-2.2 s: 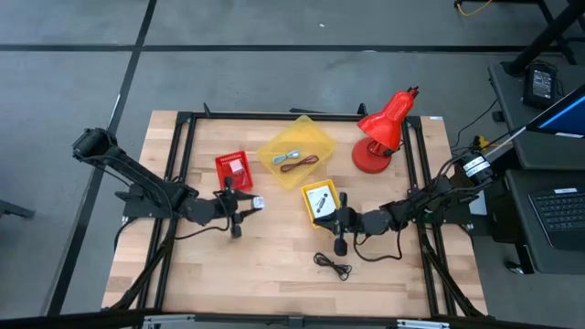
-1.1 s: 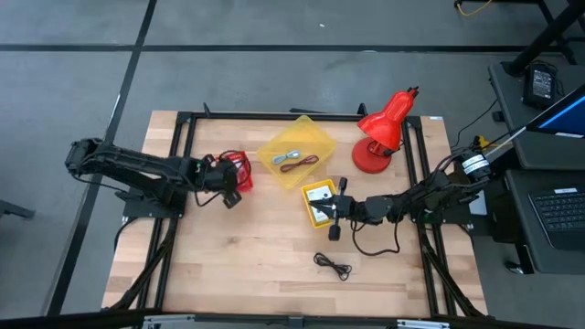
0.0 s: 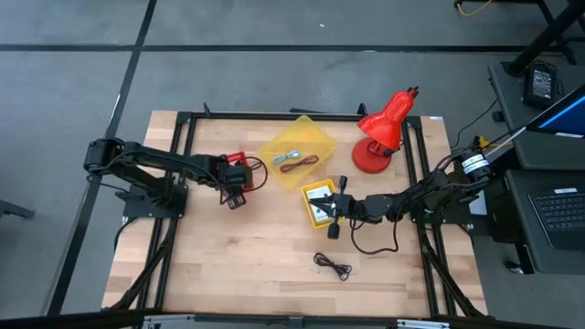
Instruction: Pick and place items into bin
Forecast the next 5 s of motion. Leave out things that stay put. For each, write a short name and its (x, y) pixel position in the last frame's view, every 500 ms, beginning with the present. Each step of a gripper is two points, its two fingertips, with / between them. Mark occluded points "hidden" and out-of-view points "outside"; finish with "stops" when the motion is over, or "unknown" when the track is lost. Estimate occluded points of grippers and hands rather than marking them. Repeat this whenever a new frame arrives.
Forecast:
robot's left gripper: (235, 180)/(239, 189) (239, 178)/(241, 186) (249, 199)/(249, 201) (249, 227)/(249, 227) stops
robot's right gripper: (310, 201)/(310, 201) (310, 201)/(310, 201) (310, 201)/(310, 201) (309, 207)/(309, 207) (305, 232)/(305, 232) (315, 250)/(315, 250) (331, 268)/(331, 268) (333, 273)/(333, 271) (331, 277)/(335, 267) (331, 277)/(336, 266) (331, 271)/(335, 262)

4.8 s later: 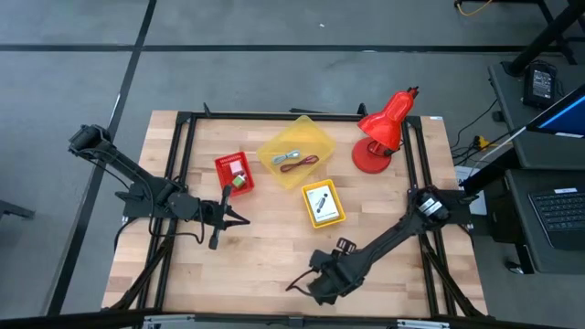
bundled black cable: hidden hidden hidden hidden (320, 261) (317, 255) (322, 243) (321, 229) (315, 204) (305, 171) (298, 154)
robot's right gripper: (330, 274)/(334, 264) (332, 270)/(336, 261) (338, 271)/(339, 269) (337, 266)/(337, 266) (326, 258)/(326, 257) (313, 256)/(313, 255) (312, 241)/(313, 240) (313, 232)/(313, 231) (306, 202)/(307, 202) (301, 167)/(302, 166) (298, 157)/(298, 156)

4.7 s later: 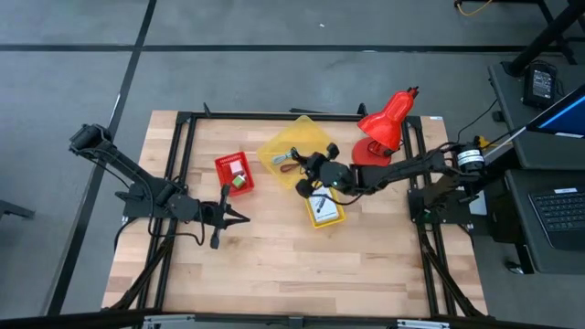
bundled black cable: (301, 158) (297, 150) (294, 147) stops
robot's left gripper: (250, 221)/(250, 221) (250, 218)/(250, 219) (252, 213)/(252, 213) (252, 211)/(252, 211) (252, 206)/(252, 206) (242, 193)/(242, 193) (229, 178)/(229, 178) (230, 173)/(230, 173) (232, 170)/(232, 170) stops
robot's right gripper: (300, 160)/(300, 159) (298, 155)/(299, 154) (299, 154)/(301, 152) (299, 153)/(302, 149) (299, 165)/(300, 165) (312, 175)/(312, 175) (332, 175)/(332, 175) (348, 182)/(348, 182) (359, 182)/(359, 182) (359, 186)/(359, 186) (369, 187)/(369, 187)

